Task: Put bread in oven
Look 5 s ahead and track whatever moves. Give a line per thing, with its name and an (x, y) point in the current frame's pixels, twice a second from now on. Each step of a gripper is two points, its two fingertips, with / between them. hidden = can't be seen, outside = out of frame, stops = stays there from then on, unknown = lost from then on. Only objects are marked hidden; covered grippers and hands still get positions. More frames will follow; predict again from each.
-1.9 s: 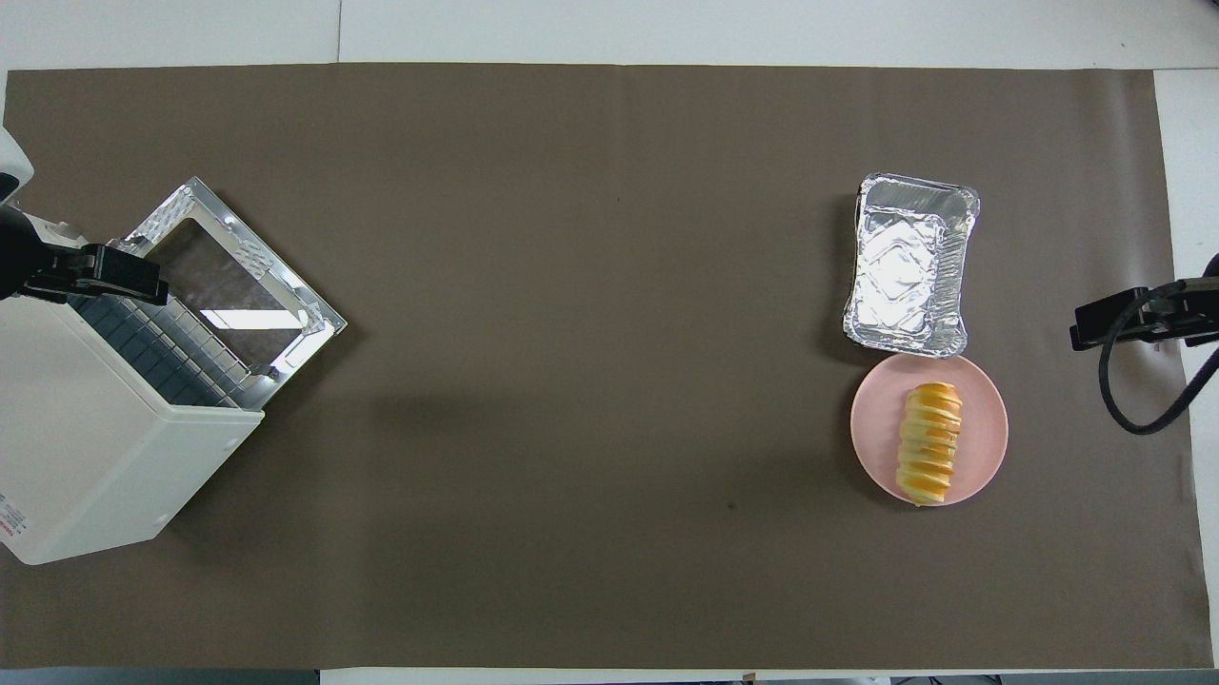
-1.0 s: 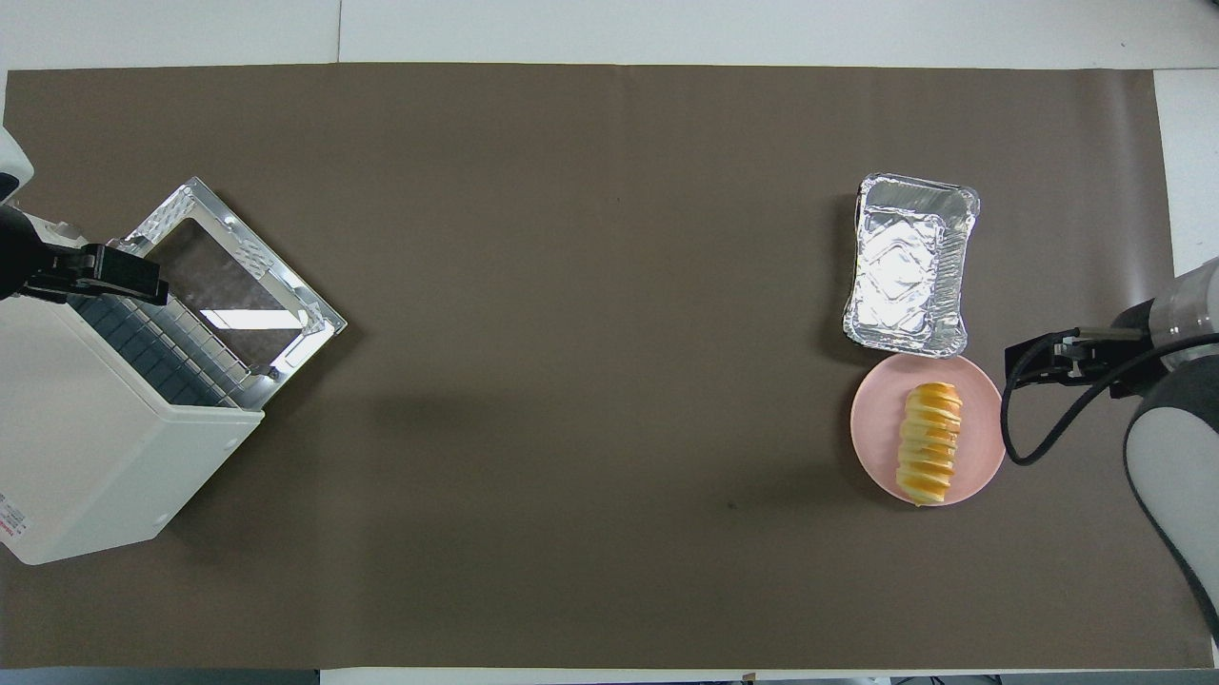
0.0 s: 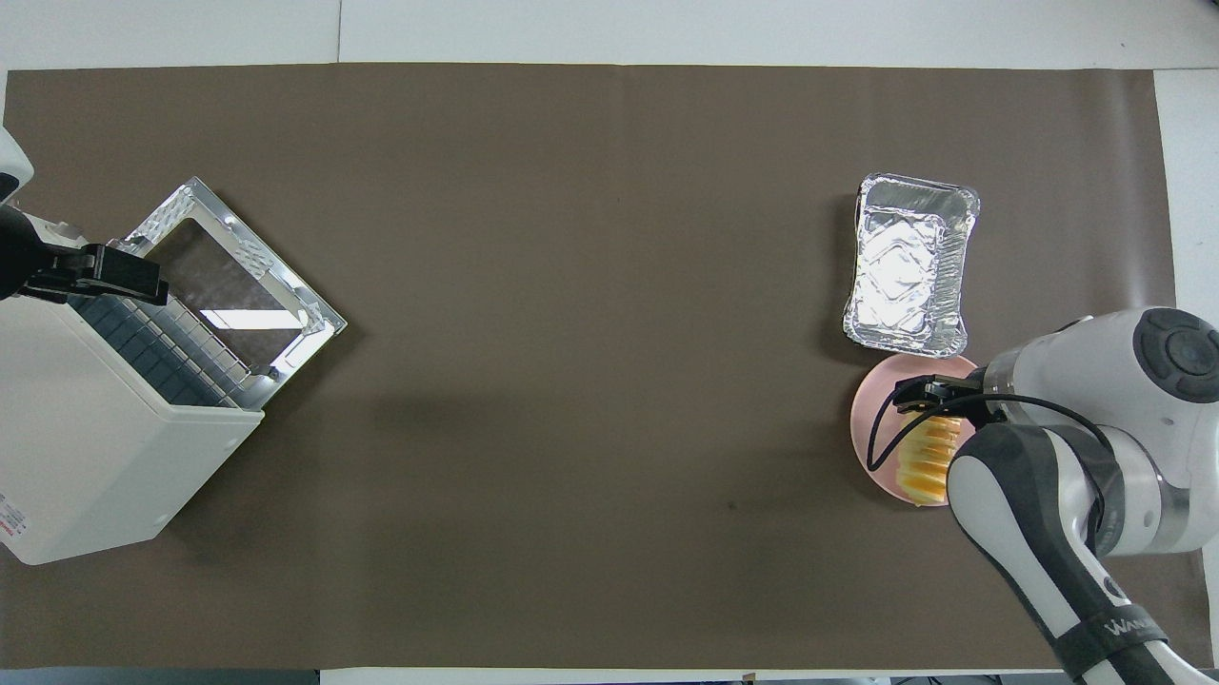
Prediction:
ridged yellow bread loaf: (929, 443) (929, 443) (929, 443) (929, 443) (936, 435) (960, 380) (971, 283) (918, 248) (909, 263) stops
robot's right gripper: (974, 423)/(903, 407) (974, 451)/(906, 431) (967, 458)/(901, 438) (945, 460)/(905, 448) (934, 454)/(922, 451) (959, 400)/(949, 398) (971, 290)/(961, 288) (918, 264)/(909, 263) (918, 277)/(890, 273) (972, 269)/(904, 263) (1021, 285)/(953, 279)

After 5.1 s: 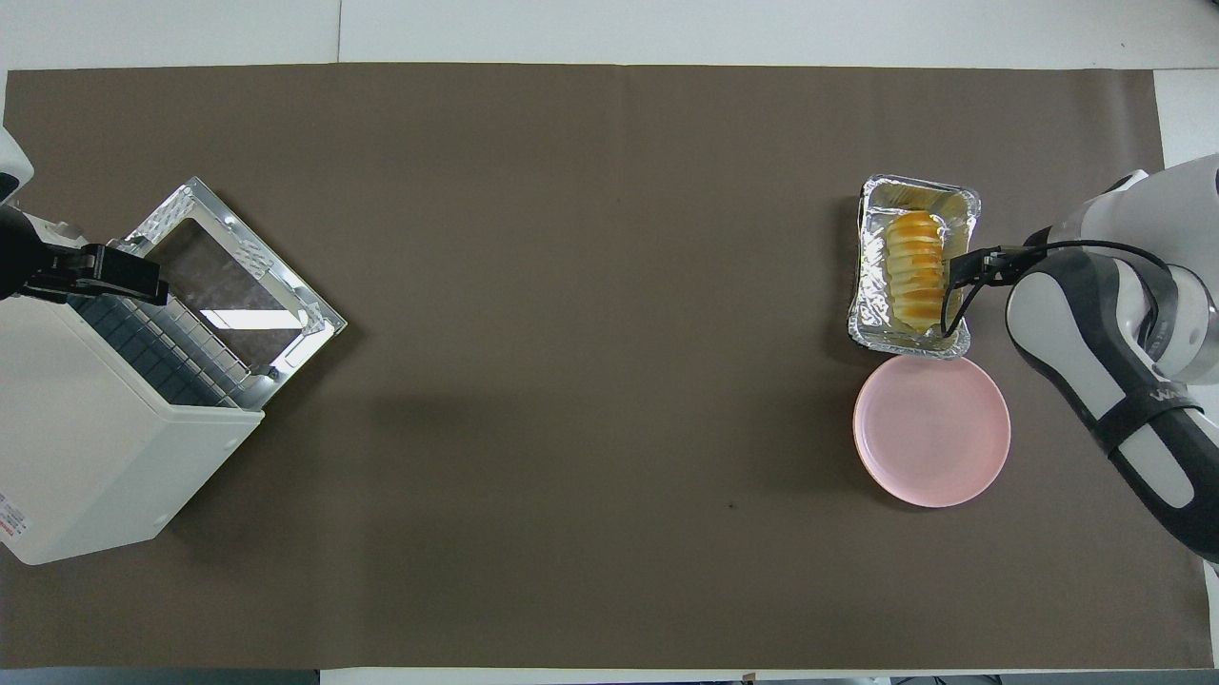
ridged yellow bread loaf: (914, 270) (918, 270) (931, 268) (922, 235) (791, 206) (661, 245) (618, 263) stops
aluminium foil tray: (914, 266) (921, 270) (933, 268) (922, 235) (787, 207) (648, 247) (605, 263) stops
robot's left gripper: (154, 291)/(58, 291) (154, 291)/(58, 291) (154, 291)/(58, 291) (154, 291)/(58, 291) (154, 291)/(58, 291) (154, 291)/(58, 291) (154, 291)/(58, 291) (154, 291)/(58, 291) (154, 291)/(58, 291) (157, 294)/(61, 293) (249, 287)/(152, 290)
robot's right gripper: (1020, 290)/(954, 284) (1007, 303)/(961, 300) (988, 304)/(973, 303) (977, 280)/(975, 280) (848, 231)/(847, 231) (666, 294)/(665, 294) (661, 299)/(649, 299) (746, 281)/(678, 275) (962, 270)/(875, 259) (1119, 305)/(1018, 290) (1145, 313)/(1040, 297)

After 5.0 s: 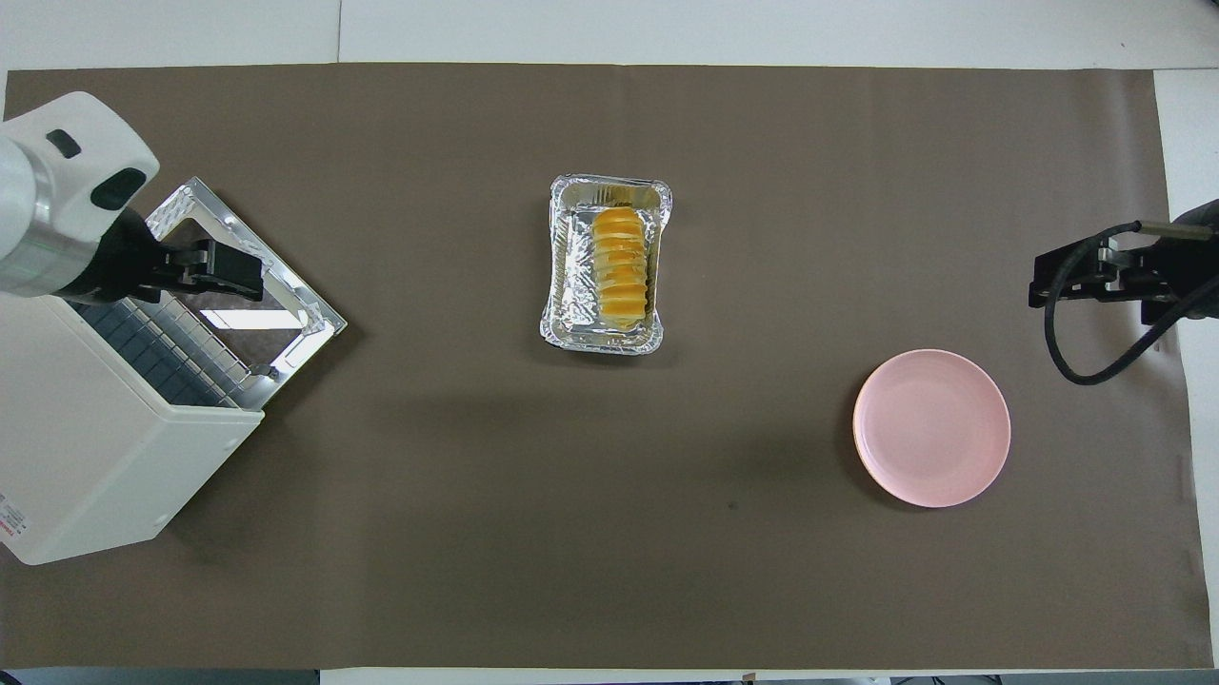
ridged yellow bread loaf: (619, 266) (619, 266) (619, 266) (619, 266) (619, 266) (620, 267) (616, 267) (571, 260) (435, 239) (242, 237) (198, 253)
aluminium foil tray: (608, 264) (608, 264) (608, 264) (608, 264) (608, 264) (608, 267) (604, 271) (556, 266) (417, 255) (219, 256) (176, 272)
robot's left gripper: (254, 287)/(158, 289) (547, 239)/(464, 254) (678, 226)/(607, 245) (702, 275)/(635, 288) (688, 276)/(643, 287) (684, 278)/(643, 289) (658, 282)/(655, 283) (608, 268)/(607, 268) (476, 237)/(474, 238) (282, 214)/(281, 215) (239, 230)/(238, 231)

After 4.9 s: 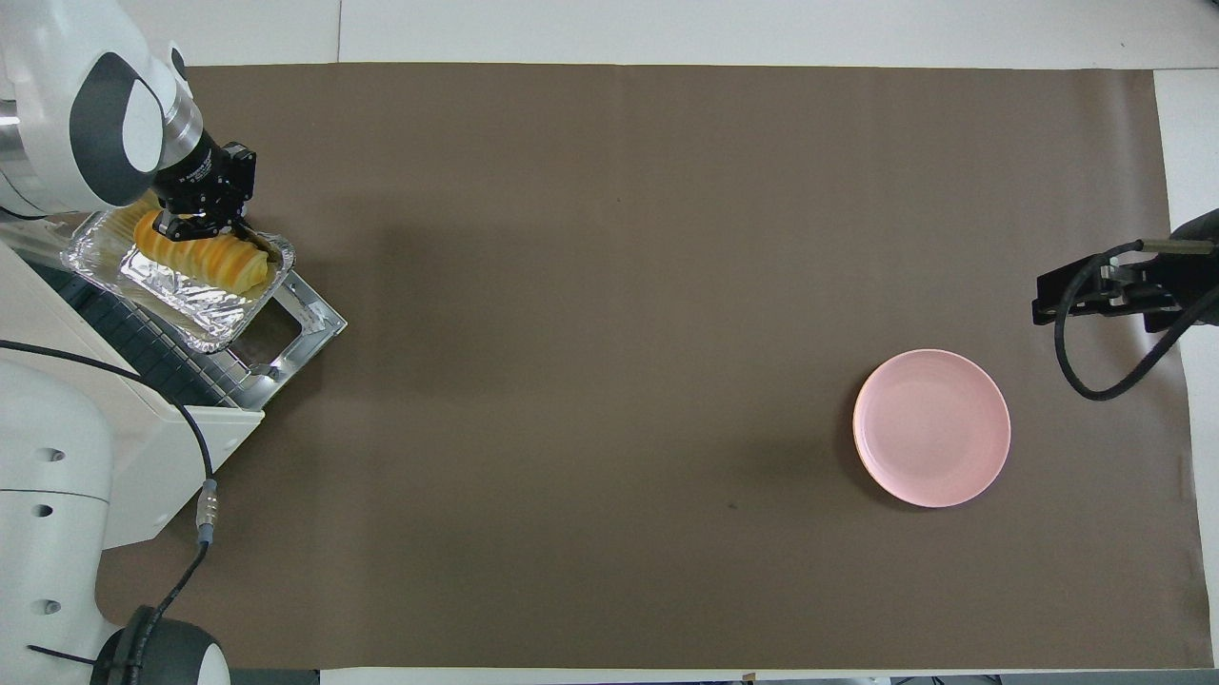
ridged yellow bread loaf: (200, 251) (166, 278) (135, 307) (134, 320) (132, 328) stops
aluminium foil tray: (179, 270) (145, 292) (118, 316) (118, 328) (116, 335) (116, 335) (107, 329) stops
robot's left gripper: (241, 228)/(240, 229) (193, 254)/(192, 255) (170, 285)/(169, 286) (170, 300)/(169, 301) (166, 305)/(165, 306) (172, 301)/(162, 308) (199, 275)/(137, 317) (214, 254)/(144, 297) (230, 258)/(150, 289) (173, 269)/(75, 290) (114, 313)/(10, 334)

